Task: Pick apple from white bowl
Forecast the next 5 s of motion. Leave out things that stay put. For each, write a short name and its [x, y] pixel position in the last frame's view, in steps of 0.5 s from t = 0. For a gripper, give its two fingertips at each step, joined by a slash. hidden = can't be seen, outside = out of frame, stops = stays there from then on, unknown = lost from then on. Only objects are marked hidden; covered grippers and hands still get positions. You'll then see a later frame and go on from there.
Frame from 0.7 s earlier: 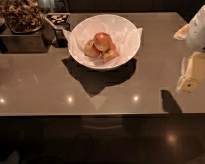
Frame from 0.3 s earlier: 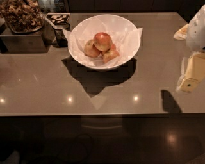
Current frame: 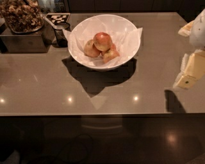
robot gripper: [175, 87]/[179, 33] [163, 68]/[182, 35] [157, 54]/[180, 30] [152, 47]/[174, 25] [145, 48]/[167, 28] [134, 50]/[152, 29] [122, 52]/[137, 31] [112, 50]/[127, 31] [102, 48]/[116, 31] [94, 46]/[106, 29] [91, 50]/[102, 33]

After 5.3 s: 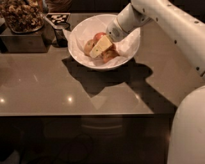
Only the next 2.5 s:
red apple: [103, 42] [103, 41] [102, 41] [102, 41] [104, 37] [106, 34]
red-yellow apple: [111, 57] [110, 57] [109, 57] [109, 57] [107, 58] [104, 58]
robot gripper: [91, 56]/[100, 37] [91, 55]/[100, 37] [91, 55]/[99, 37] [93, 52]/[99, 37] [96, 46]/[102, 33] [98, 43]/[104, 30]

